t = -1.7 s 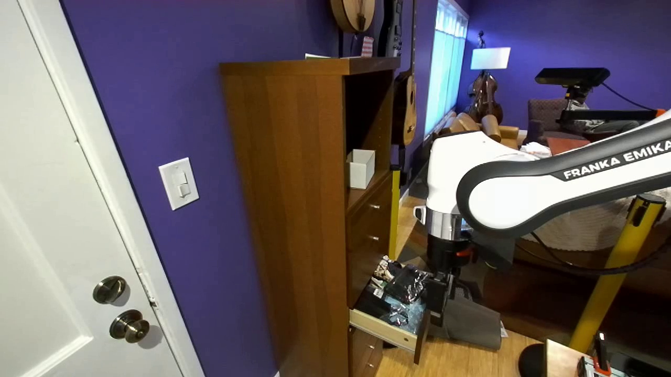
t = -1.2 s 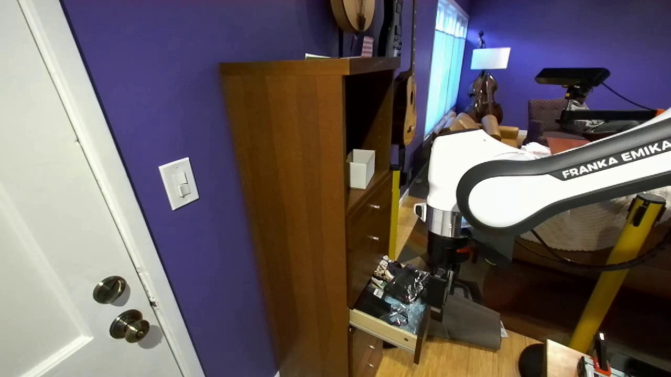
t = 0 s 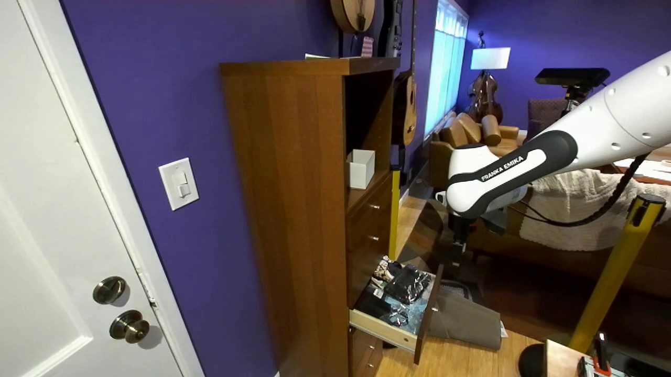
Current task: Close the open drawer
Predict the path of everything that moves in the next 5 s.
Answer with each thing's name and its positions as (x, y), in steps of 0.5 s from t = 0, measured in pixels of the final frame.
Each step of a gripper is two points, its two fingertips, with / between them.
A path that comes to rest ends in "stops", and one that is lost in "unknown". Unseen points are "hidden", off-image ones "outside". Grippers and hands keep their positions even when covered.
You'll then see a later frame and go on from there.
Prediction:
wooden drawer: (395, 306) (395, 306) (395, 306) (395, 306) (395, 306) (395, 306) (391, 305) (379, 303) (364, 300) (351, 297) (343, 295)
gripper: (461, 253)/(457, 270) (465, 262)/(460, 277) (464, 262)/(458, 277) (464, 268)/(458, 284) (464, 287)/(462, 295) (451, 296)/(451, 296) (438, 295)/(438, 295) (424, 292)/(424, 292) (404, 289)/(404, 289) (390, 287)/(390, 287) (384, 281)/(384, 281)

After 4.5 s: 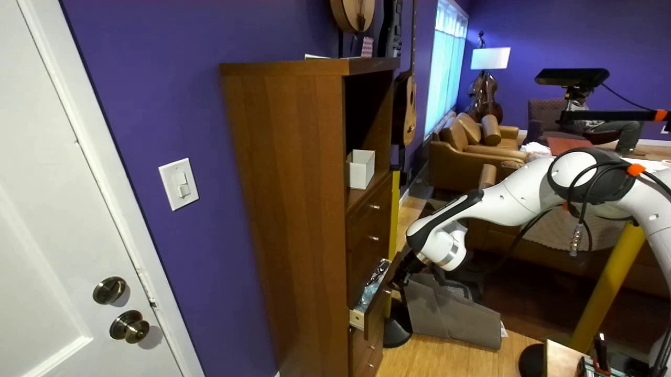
gripper: (390, 287)/(390, 287) (384, 281)/(384, 282) (383, 283)/(383, 283) (380, 279)/(380, 279) (380, 280)/(380, 280) (380, 280)/(380, 280) (376, 279)/(376, 279) (376, 279)/(376, 279) (383, 267)/(381, 273) (406, 257)/(400, 273) (427, 275)/(418, 294)

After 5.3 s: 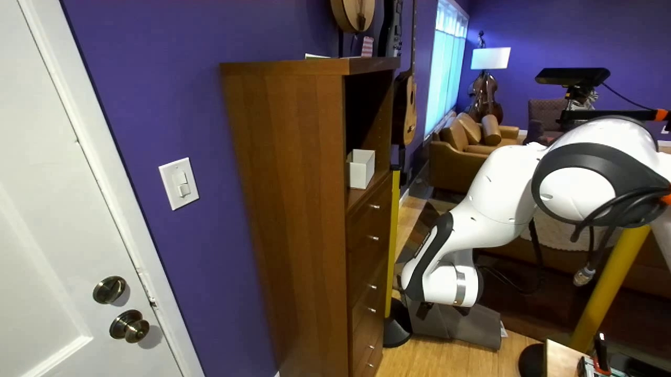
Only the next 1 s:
gripper: (430, 297)/(420, 317) (422, 306)/(412, 325) (417, 291)/(407, 309)

